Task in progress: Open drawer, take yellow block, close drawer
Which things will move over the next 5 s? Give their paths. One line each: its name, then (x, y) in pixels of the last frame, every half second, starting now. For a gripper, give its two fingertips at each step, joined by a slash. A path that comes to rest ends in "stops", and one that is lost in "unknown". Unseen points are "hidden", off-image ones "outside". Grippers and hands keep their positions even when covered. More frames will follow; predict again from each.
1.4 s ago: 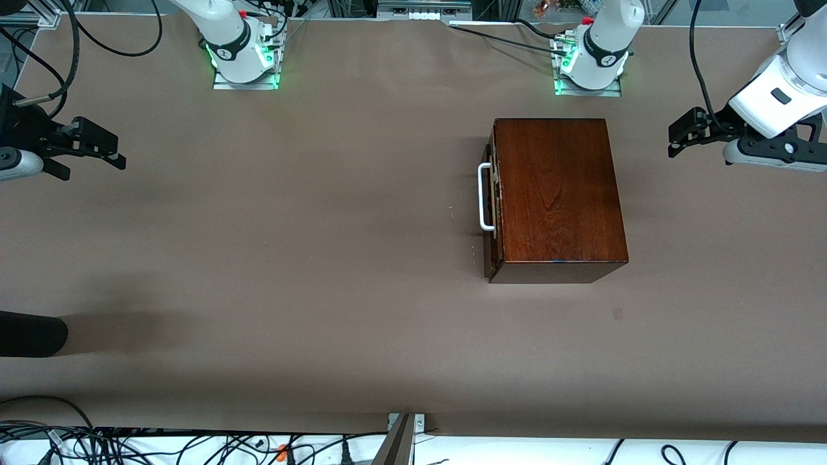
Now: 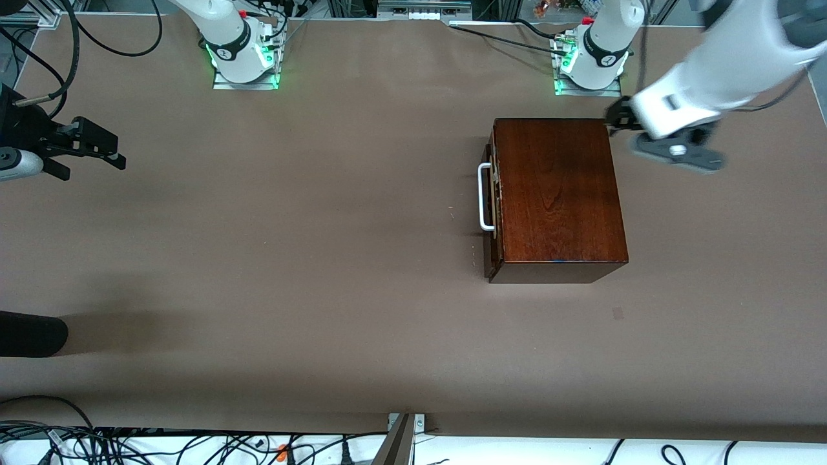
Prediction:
wooden drawer with white handle: (549, 199) (549, 199) (549, 199) (549, 199) (549, 199) (548, 199) (538, 199) (529, 199) (517, 199) (509, 199) (507, 199)
yellow block: hidden hidden hidden hidden hidden hidden hidden (495, 178) (484, 178) (476, 178) (475, 178)
robot's left gripper: (612, 132)/(660, 145) (508, 155)/(552, 163) (460, 181)/(500, 181) (450, 191)/(487, 189) (451, 201)/(486, 198) (447, 203)/(482, 198) (436, 202)/(470, 198) (427, 202)/(462, 198) (412, 200)/(448, 197) (405, 198)/(441, 196) (404, 188)/(440, 185)

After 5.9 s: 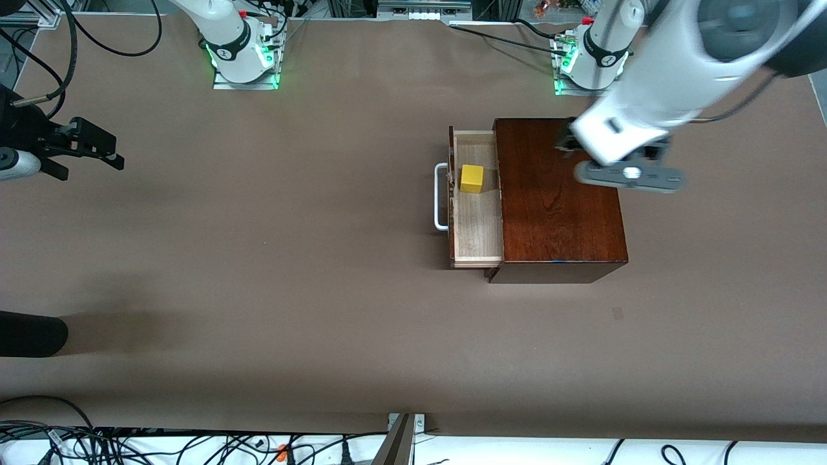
yellow block: (472, 178) (472, 178) (472, 178) (472, 178) (472, 178) (472, 178) (472, 178) (471, 178) (442, 186) (358, 209) (275, 232)
robot's left gripper: (571, 151)/(625, 158) (658, 159)/(713, 167) (669, 165)/(722, 170) (666, 163)/(719, 169) (665, 163)/(718, 168) (664, 162)/(718, 168) (664, 162)/(718, 168) (664, 162)/(718, 168) (664, 161)/(717, 167) (664, 160)/(717, 166) (628, 150)/(679, 161)
robot's right gripper: (69, 175)/(120, 166) (116, 184)/(164, 172) (198, 192)/(243, 171) (342, 170)/(373, 139) (445, 172)/(458, 139) (466, 185)/(471, 154) (470, 190)/(474, 160) (470, 188)/(473, 169) (468, 181)/(472, 162) (415, 184)/(426, 162) (270, 232)/(295, 212)

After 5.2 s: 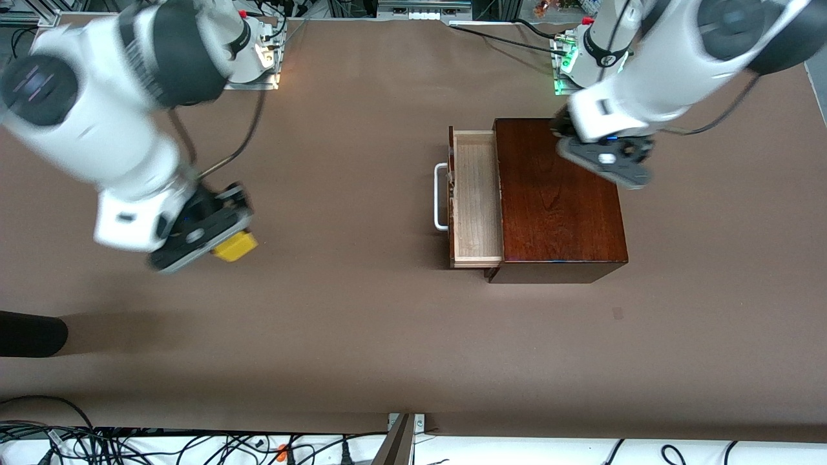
wooden drawer with white handle: (504, 199) (504, 199) (504, 199) (504, 199) (504, 199) (511, 199) (531, 199) (547, 199) stops
robot's left gripper: (563, 141)/(607, 163) (471, 146)/(493, 184) (433, 172)/(433, 211) (422, 176)/(415, 211) (430, 181)/(422, 215) (433, 181)/(425, 215) (456, 185)/(450, 220) (478, 193)/(473, 229) (488, 193)/(484, 230) (489, 193)/(485, 230) (490, 187)/(489, 226)
robot's right gripper: (215, 247)/(243, 230) (180, 242)/(203, 233) (216, 243)/(236, 237) (225, 240)/(244, 237) (216, 242)/(243, 240) (165, 224)/(207, 220) (125, 181)/(173, 173) (102, 169)/(153, 161) (96, 167)/(147, 159) (81, 166)/(135, 160) (81, 170)/(136, 165)

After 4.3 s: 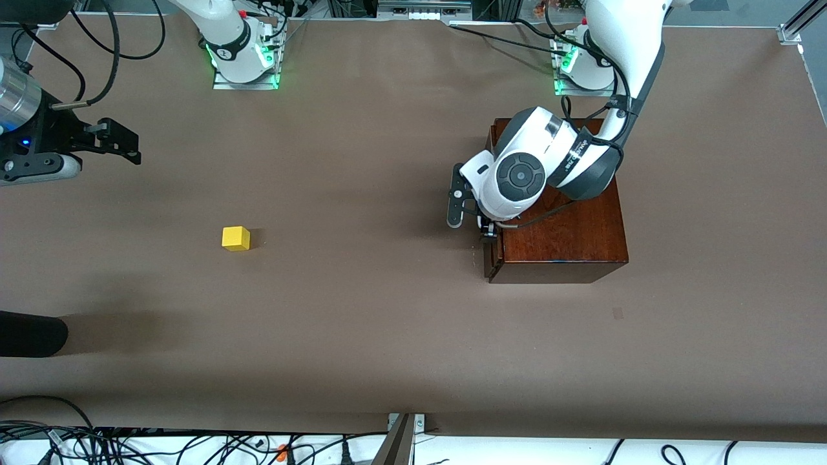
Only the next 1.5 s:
robot's left gripper: (488, 193)/(485, 230) (491, 192)/(487, 229) (505, 151)/(517, 193) (589, 150)/(628, 184)

